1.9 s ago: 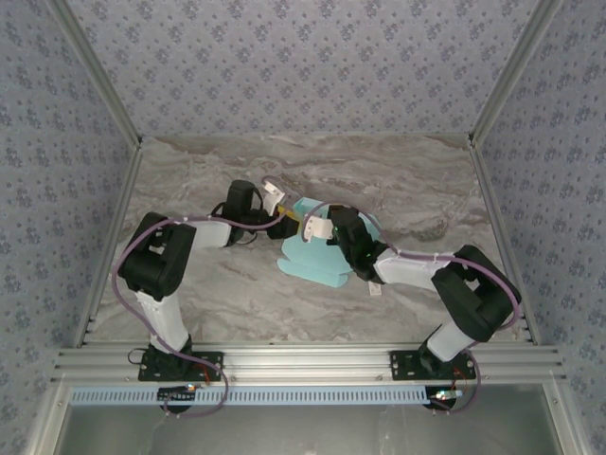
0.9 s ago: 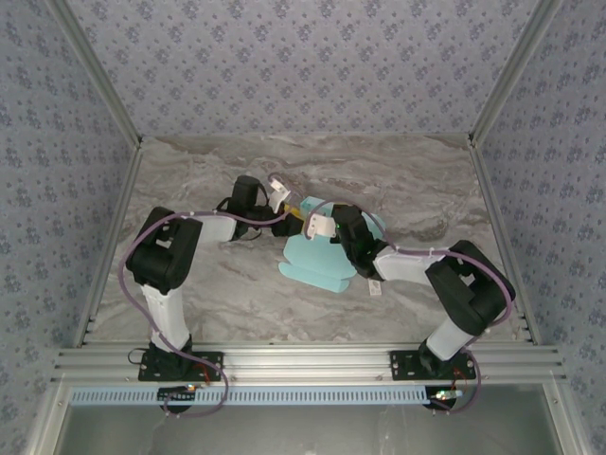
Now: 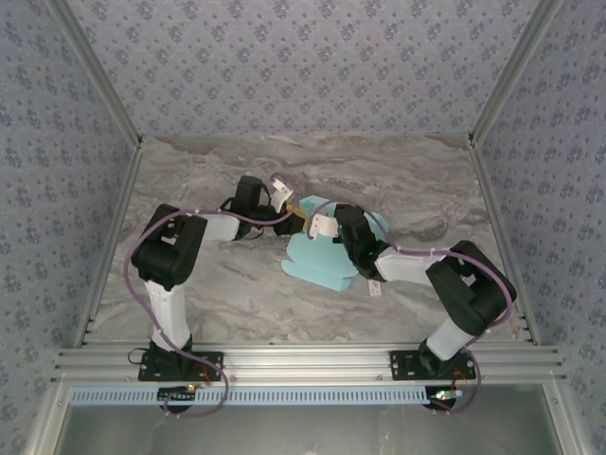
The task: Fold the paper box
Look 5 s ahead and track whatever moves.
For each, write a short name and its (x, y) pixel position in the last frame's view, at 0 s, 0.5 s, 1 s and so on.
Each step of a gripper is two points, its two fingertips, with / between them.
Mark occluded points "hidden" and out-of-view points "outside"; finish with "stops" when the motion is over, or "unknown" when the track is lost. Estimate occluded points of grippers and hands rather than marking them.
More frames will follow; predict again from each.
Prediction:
robot's left gripper: (302, 215)/(309, 221) (304, 217)/(310, 224) (306, 220)/(312, 228) (304, 223)/(311, 232) (286, 218)/(296, 229) (273, 207)/(284, 212) (296, 215)/(305, 223) (301, 216)/(309, 224) (302, 213)/(312, 222) (303, 215)/(315, 225) (307, 211)/(316, 218)

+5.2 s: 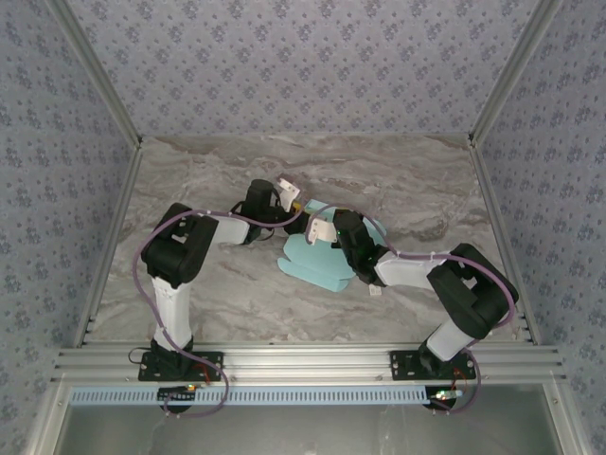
light teal paper box: (329, 245) (328, 246) (326, 247) (325, 248) (323, 248) (321, 246) stops
robot's left gripper: (307, 212)/(316, 218) (306, 218)/(312, 223) (303, 221)/(310, 226) (301, 220)/(308, 226) (301, 220)/(308, 225) (300, 219)/(303, 220) (300, 218)/(302, 219) (300, 219)/(302, 219) (293, 211)/(304, 214) (288, 210)/(305, 216) (292, 207)/(306, 213)

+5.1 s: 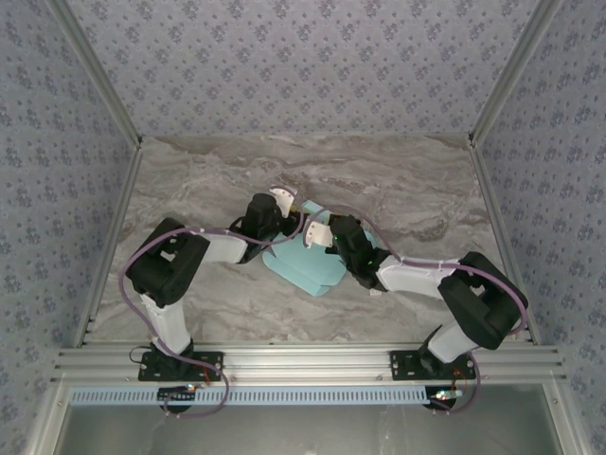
robot's left gripper: (294, 207)/(306, 212) (298, 207)/(304, 209) (293, 205)/(305, 209) (288, 210)/(304, 217) (285, 216)/(303, 224) (292, 215)/(305, 221) (299, 216)/(305, 218) (300, 216)/(303, 216) (299, 216)/(301, 217) (299, 213)/(304, 214) (295, 214)/(307, 219)

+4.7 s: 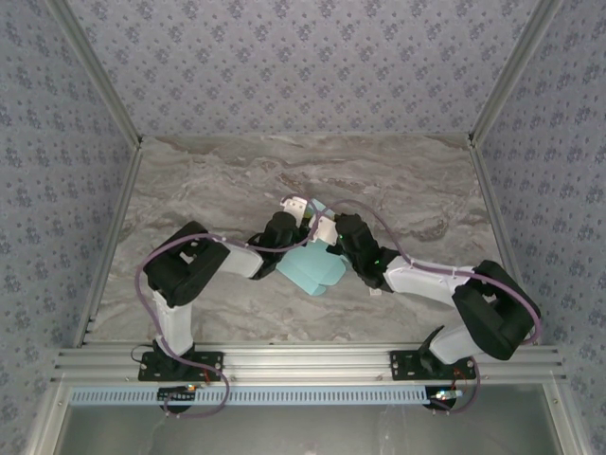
light teal paper box: (321, 246) (320, 246) (320, 246) (319, 246) (318, 244) (317, 244) (314, 245) (312, 245) (312, 247) (313, 253) (313, 258)
robot's left gripper: (299, 212)/(307, 215) (292, 214)/(306, 220) (289, 214)/(304, 221) (296, 214)/(302, 217) (297, 216)/(299, 217) (293, 211)/(301, 212) (288, 210)/(303, 216) (297, 213)/(302, 215) (296, 215)/(299, 216) (304, 218)/(306, 220) (309, 226)/(311, 228)
robot's right gripper: (333, 220)/(333, 219) (333, 220)/(333, 219) (332, 218)/(332, 217) (330, 217)/(330, 216) (327, 218)/(327, 217) (327, 217)/(327, 216) (328, 218)/(329, 217) (326, 221)/(328, 217) (323, 220)/(334, 206) (317, 193)/(331, 184) (307, 209)/(319, 204)

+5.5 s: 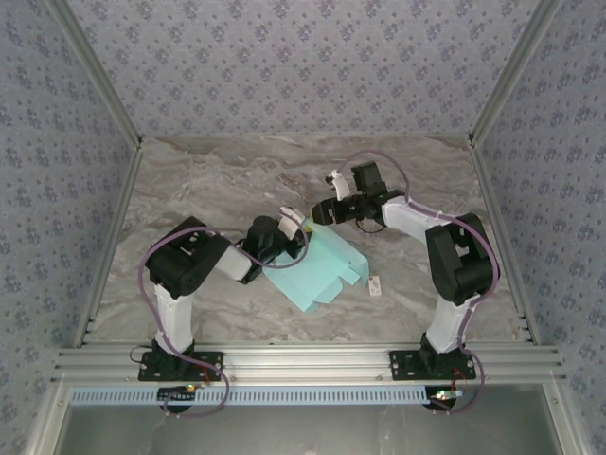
light teal paper box: (313, 263) (313, 263) (313, 261) (312, 253) (306, 243) (302, 235) stops
robot's left gripper: (309, 226)/(312, 229) (309, 227)/(313, 229) (308, 228)/(310, 229) (299, 223)/(300, 223) (284, 212)/(286, 212) (278, 216)/(279, 217) (277, 212)/(279, 212) stops
robot's right gripper: (311, 215)/(321, 212) (310, 217)/(320, 214) (308, 217)/(319, 213) (337, 186)/(350, 183) (339, 225)/(355, 215) (327, 209)/(343, 201) (324, 210)/(340, 204) (314, 210)/(328, 207) (319, 215)/(334, 211) (334, 240)/(352, 238) (328, 229)/(344, 230)

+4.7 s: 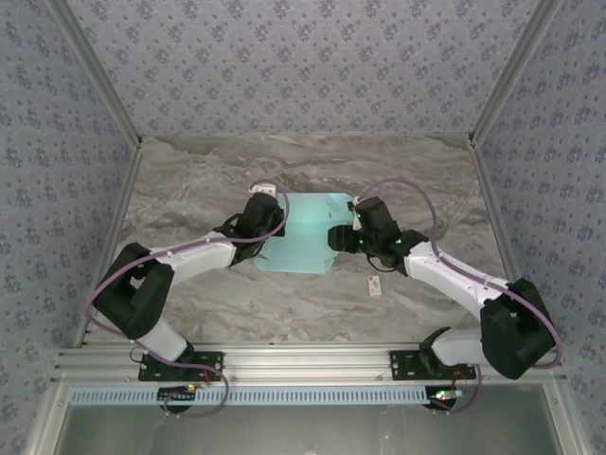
light teal paper box: (302, 231) (302, 230) (299, 231) (296, 231) (295, 229) (295, 226) stops
robot's right gripper: (332, 236)/(349, 236) (327, 227)/(343, 228) (319, 226)/(334, 226) (310, 228)/(325, 226) (316, 230)/(332, 224) (353, 206)/(369, 200) (360, 198)/(374, 195) (341, 207)/(352, 204) (329, 215)/(337, 210) (325, 211)/(333, 205) (319, 211)/(326, 205)

